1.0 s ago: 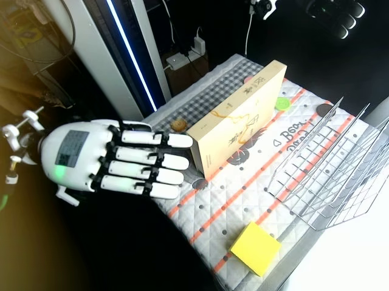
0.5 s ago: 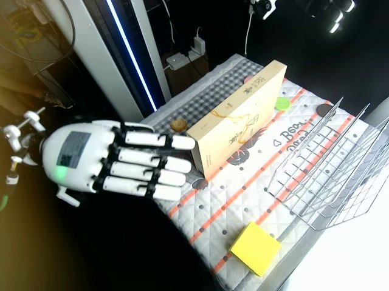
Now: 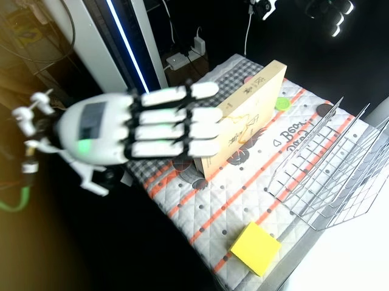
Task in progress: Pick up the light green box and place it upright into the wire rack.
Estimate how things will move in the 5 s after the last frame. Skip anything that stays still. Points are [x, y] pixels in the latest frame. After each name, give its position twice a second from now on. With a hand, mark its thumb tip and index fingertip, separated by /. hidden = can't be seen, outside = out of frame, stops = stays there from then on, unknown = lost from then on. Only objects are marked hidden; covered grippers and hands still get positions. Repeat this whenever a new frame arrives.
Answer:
pale green box with printed characters: [236, 118] [236, 118] [236, 118] [236, 118] [235, 117] [234, 117] [245, 104] [263, 94] [283, 86] [302, 78] [319, 90]
left robot hand: [173, 101]/[219, 88] [213, 105]/[255, 89] [225, 104]/[269, 86] [226, 109]/[272, 97] [215, 115]/[263, 118] [213, 116]/[248, 126] [223, 97]/[258, 109] [242, 81]/[280, 91] [261, 66]/[304, 73] [281, 52]/[328, 56] [299, 68]/[335, 70]

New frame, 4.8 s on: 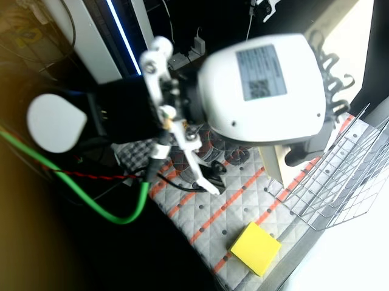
pale green box with printed characters: [315, 87] [325, 94] [331, 96] [322, 94] [325, 85] [331, 74] [330, 89] [326, 111] [324, 115] [322, 127] [321, 140]
left robot hand: [297, 62]/[335, 64] [303, 77]/[336, 79] [309, 81]/[341, 84] [304, 76]/[336, 78] [306, 62]/[340, 62] [312, 47]/[347, 46] [312, 63]/[346, 65] [310, 88]/[342, 93] [304, 92]/[340, 99] [295, 90]/[358, 99] [252, 80]/[344, 86]

